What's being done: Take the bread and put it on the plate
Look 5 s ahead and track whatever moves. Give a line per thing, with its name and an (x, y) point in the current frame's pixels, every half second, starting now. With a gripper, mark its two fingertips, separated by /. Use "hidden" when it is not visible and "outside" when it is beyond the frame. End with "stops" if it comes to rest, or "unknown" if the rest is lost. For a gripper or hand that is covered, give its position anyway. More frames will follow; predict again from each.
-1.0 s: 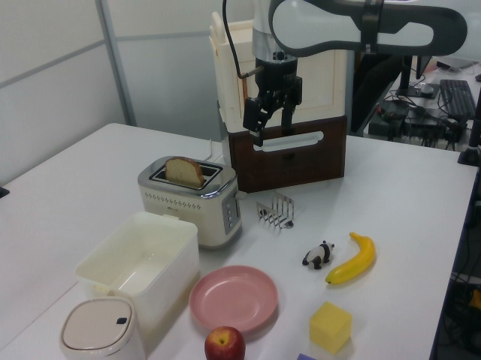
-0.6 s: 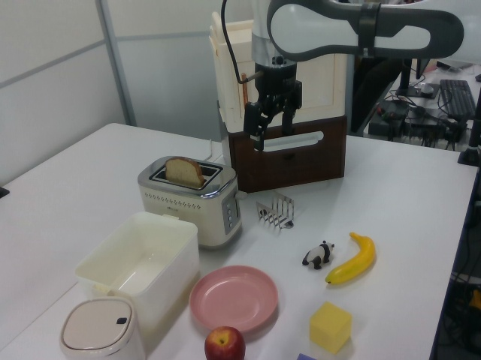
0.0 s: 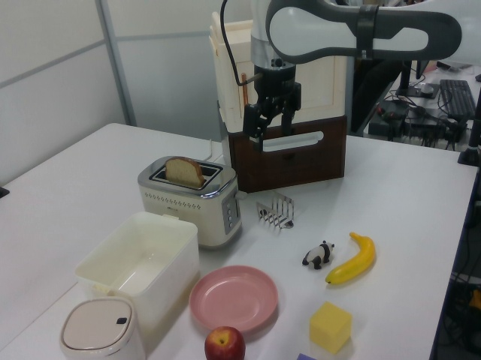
slice of bread: (185, 186) (185, 186) (185, 186) (185, 186) (185, 186) (185, 186) (185, 184) (185, 182) (177, 154) (181, 138) (216, 157)
gripper: (284, 132)/(258, 149) (239, 138)/(214, 154) (226, 148)/(203, 164) (217, 147)/(194, 163) (210, 154)/(188, 171) (207, 161)/(191, 174) (198, 168)/(195, 171) (197, 167)/(195, 168) (187, 136)/(185, 138) (196, 111)/(194, 113) (230, 128)/(228, 130)

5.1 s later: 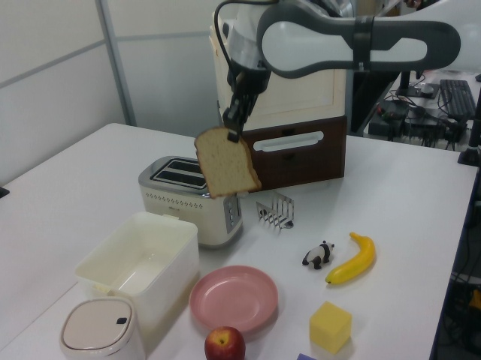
slice of bread: (226, 163) (238, 213) (243, 236) (247, 245) (243, 259) (241, 273) (240, 278) (241, 280) (244, 283) (238, 296) (238, 296)
gripper: (235, 139)/(233, 141) (241, 188)/(240, 190) (245, 211)/(244, 214) (244, 219)/(243, 222) (241, 232)/(240, 235) (238, 247)/(238, 250) (236, 251)/(236, 254) (237, 250)/(237, 253) (239, 243)/(235, 258) (240, 233)/(233, 260) (243, 185)/(227, 207)

